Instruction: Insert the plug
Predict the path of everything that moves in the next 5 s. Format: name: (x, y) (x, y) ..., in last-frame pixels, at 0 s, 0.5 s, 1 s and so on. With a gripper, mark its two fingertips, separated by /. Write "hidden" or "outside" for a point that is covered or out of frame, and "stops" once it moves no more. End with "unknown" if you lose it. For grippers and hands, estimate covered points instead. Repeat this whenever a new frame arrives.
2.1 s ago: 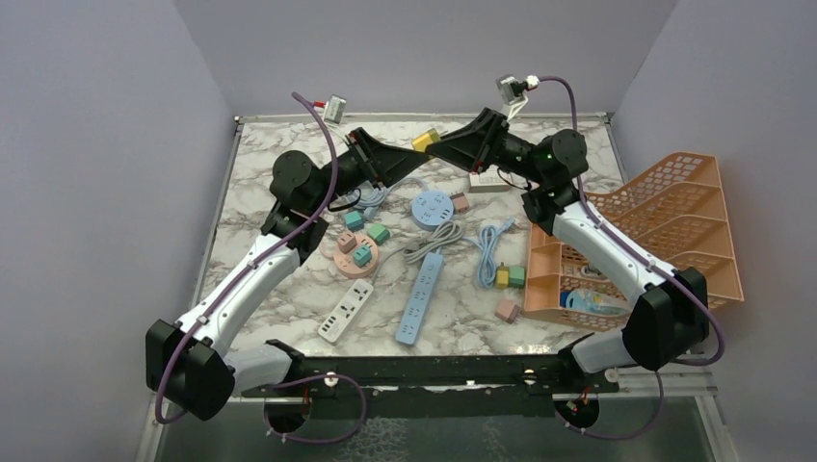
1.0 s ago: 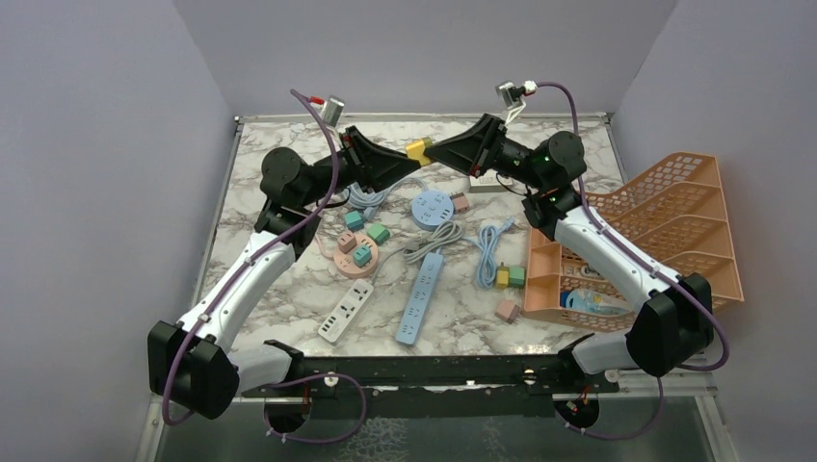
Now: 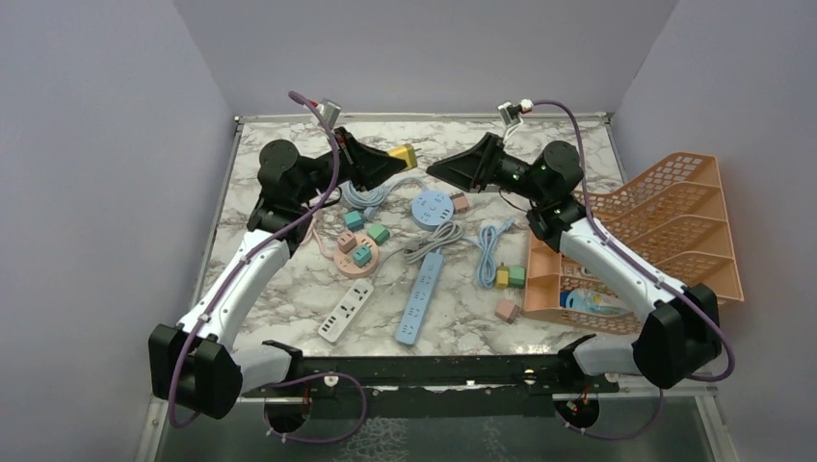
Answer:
yellow plug adapter: (403, 157) (395, 211) (421, 260) (416, 271) (416, 273) (419, 275) stops
robot's left gripper: (402, 158)/(406, 161) (385, 209)/(391, 213) (420, 262)/(427, 265) (417, 271)/(424, 273) (416, 271)/(423, 273) (419, 275)/(426, 277) (421, 278)/(429, 280) (421, 282)/(429, 284) (422, 282)/(430, 284) (417, 261)/(442, 268) (416, 218)/(442, 221)
robot's right gripper: (429, 166)/(433, 163) (453, 178)/(471, 181) (469, 216)/(489, 222) (474, 225)/(495, 232) (476, 228)/(497, 235) (478, 230)/(499, 237) (486, 235)/(506, 242) (495, 240)/(515, 248) (498, 243)/(518, 251) (504, 242)/(525, 249) (502, 262)/(520, 265)

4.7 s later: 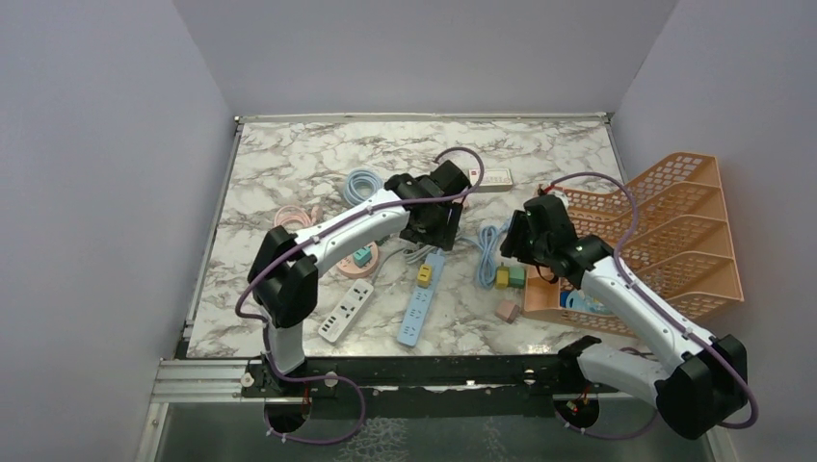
yellow plug adapter: (502, 277) (502, 278) (501, 278) (486, 232) (464, 170) (449, 136) (451, 147) (452, 168) (451, 179) (451, 164) (451, 153)
robot's left gripper: (420, 242)/(445, 248) (419, 209)/(446, 211) (419, 206)/(448, 208) (413, 195)/(442, 195) (435, 168)/(455, 162) (446, 140)/(452, 136) (448, 137)/(449, 136) (451, 162)/(453, 167) (456, 175)/(455, 182) (455, 159)/(456, 167) (451, 151)/(453, 151)
robot's right gripper: (504, 246)/(525, 252) (501, 269)/(518, 271) (498, 271)/(509, 272) (497, 230)/(506, 232) (464, 151)/(470, 151) (458, 134)/(460, 134) (456, 138)/(457, 138) (454, 159)/(463, 149) (453, 174)/(455, 167) (454, 160)/(456, 157) (460, 141)/(462, 138)

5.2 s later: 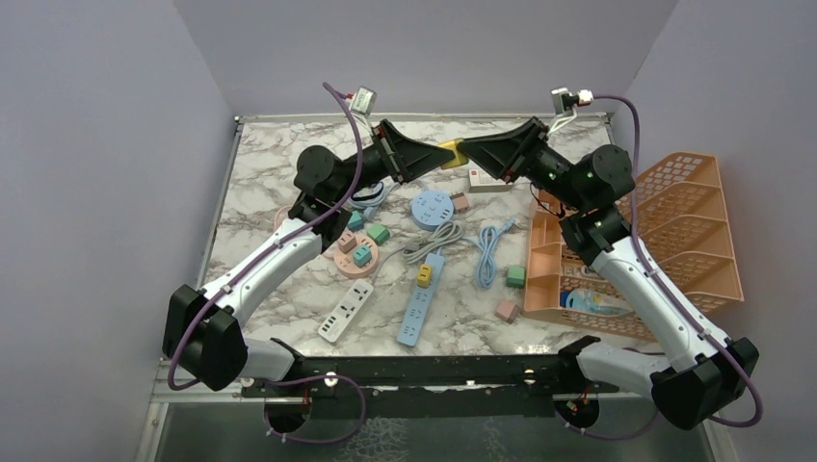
yellow plug adapter: (452, 153) (449, 171) (431, 225) (409, 268) (411, 288) (417, 291) stops
robot's left gripper: (452, 151)/(454, 151) (452, 164)/(453, 164) (425, 232)/(431, 232) (395, 266)/(404, 267) (411, 287)/(420, 290) (416, 287)/(424, 290) (414, 288)/(423, 292) (414, 289)/(423, 292) (416, 292)/(424, 295) (416, 298)/(424, 301) (416, 299)/(425, 302)
robot's right gripper: (459, 143)/(461, 141) (460, 144)/(470, 144) (483, 165)/(501, 172) (487, 177)/(508, 187) (489, 180)/(509, 189) (489, 184)/(509, 193) stops

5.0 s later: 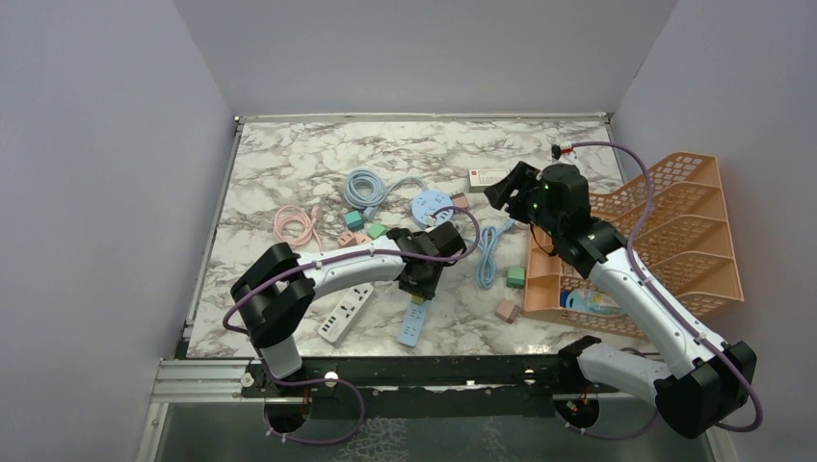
green plug adapter: (516, 276) (516, 276) (516, 276) (516, 276) (515, 276) (511, 280) (508, 286) (507, 286) hidden (475, 199) (469, 213)
robot's left gripper: (416, 299)/(424, 302) (416, 282)/(443, 293) (411, 240)/(442, 246) (434, 212)/(464, 215) (434, 213)/(464, 216) (434, 215)/(464, 217) (436, 214)/(465, 216) (433, 211)/(462, 213) (427, 206)/(457, 209) (430, 187)/(460, 191) (452, 208)/(472, 204)
robot's right gripper: (489, 189)/(509, 198) (497, 200)/(521, 208) (497, 235)/(523, 241) (499, 261)/(520, 263) (505, 264)/(525, 265) (497, 273)/(514, 275) (497, 274)/(520, 275) (498, 289)/(516, 289) (495, 253)/(511, 253) (469, 210)/(481, 202) (463, 218)/(471, 202)

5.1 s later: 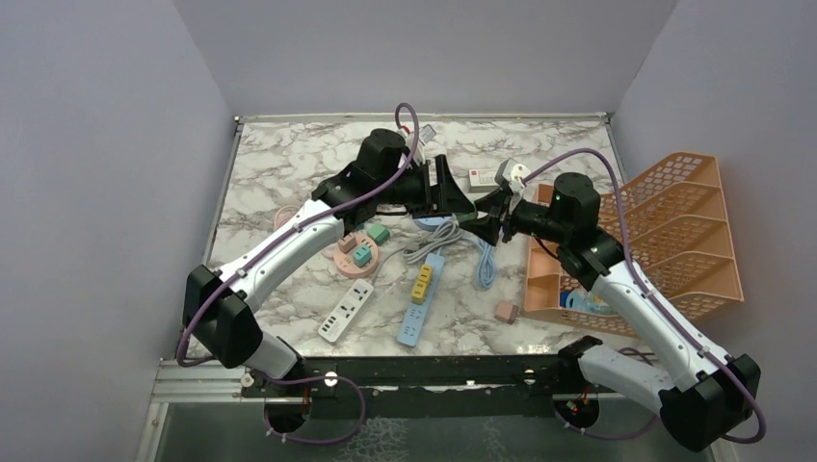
green plug adapter: (467, 217) (463, 229) (461, 236) (451, 243) (421, 279) hidden hidden hidden hidden hidden hidden
robot's left gripper: (454, 212)/(473, 207) (464, 223)/(470, 222) (462, 232)/(469, 231) (451, 237)/(458, 237) (411, 273)/(420, 275) (405, 304)/(414, 308) (405, 303)/(414, 306) (408, 303)/(417, 306) (409, 306)/(418, 308) stops
robot's right gripper: (461, 222)/(469, 205) (460, 236)/(466, 221) (457, 242)/(464, 227) (455, 244)/(467, 221) (467, 230)/(485, 217) (470, 226)/(489, 224) stops

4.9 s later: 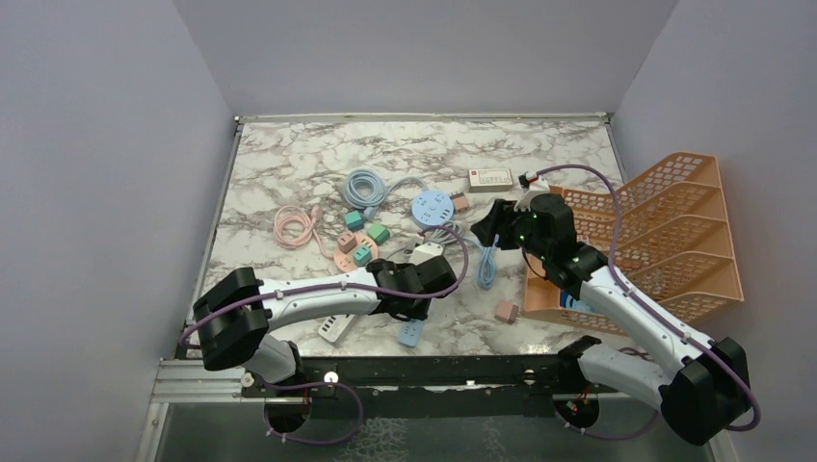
pink plug adapter: (507, 310) (507, 310) (507, 310) (507, 310) (507, 310) (506, 311) (489, 325) (442, 359) (426, 370) stops
robot's left gripper: (410, 310)/(419, 313) (411, 306)/(420, 309) (412, 304)/(420, 308) (415, 282)/(431, 288) (418, 260)/(443, 268) (417, 252)/(443, 259) (414, 249)/(440, 256) (412, 247)/(439, 254) (384, 193)/(412, 192) (379, 190)/(406, 188) (371, 199)/(398, 196)
robot's right gripper: (474, 226)/(493, 225) (481, 231)/(501, 232) (491, 255)/(513, 257) (498, 278)/(519, 281) (498, 293)/(519, 297) (497, 301)/(522, 307) (495, 303)/(513, 307) (477, 288)/(499, 291) (439, 335)/(457, 319) (427, 364)/(435, 340) (417, 381)/(424, 353)

